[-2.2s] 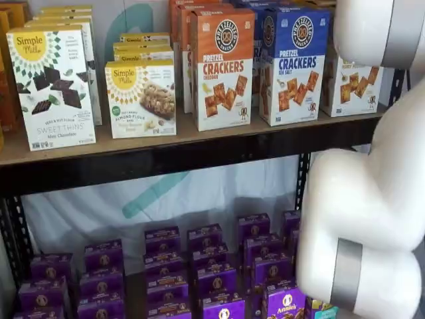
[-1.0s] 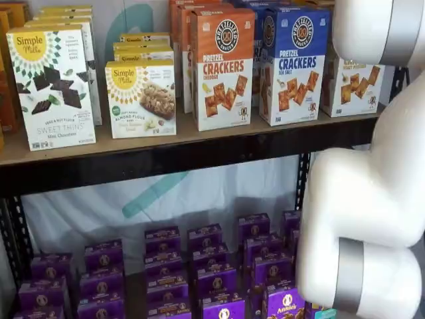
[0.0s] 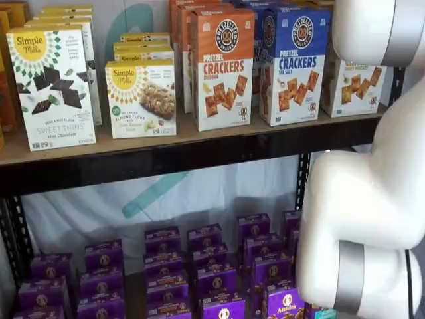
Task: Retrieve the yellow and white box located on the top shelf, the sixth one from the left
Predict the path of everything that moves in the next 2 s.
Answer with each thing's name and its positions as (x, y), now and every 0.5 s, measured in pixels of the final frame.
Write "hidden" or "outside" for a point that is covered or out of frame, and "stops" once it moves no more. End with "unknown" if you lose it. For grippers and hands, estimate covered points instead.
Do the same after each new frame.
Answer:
yellow and white pretzel cracker box: (359, 60) (360, 59) (362, 58) (369, 58) (376, 70)

